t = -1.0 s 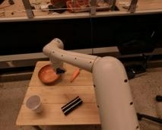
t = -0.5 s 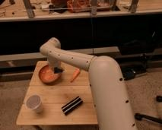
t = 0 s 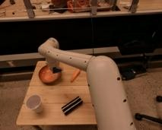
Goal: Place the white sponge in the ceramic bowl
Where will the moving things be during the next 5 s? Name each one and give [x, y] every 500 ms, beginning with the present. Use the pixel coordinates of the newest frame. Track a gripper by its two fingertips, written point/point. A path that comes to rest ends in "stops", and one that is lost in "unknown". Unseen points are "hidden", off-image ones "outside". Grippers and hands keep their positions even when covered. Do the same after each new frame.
blue and white sponge: [57, 70] [56, 70] [55, 70] [53, 70] [52, 71] [51, 71] [52, 71] [51, 72] [50, 72] stops
robot's right gripper: [54, 71]/[53, 71] [53, 71]/[52, 71] [53, 71]/[50, 71] [55, 71]/[48, 72] [54, 71]/[47, 72] [53, 71]/[47, 72] [55, 71]/[45, 73] [54, 71]/[46, 73] [55, 72]/[44, 73] stops

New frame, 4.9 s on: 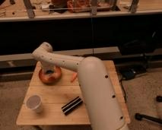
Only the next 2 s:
blue and white sponge: [50, 72] [49, 73] [52, 77] stops

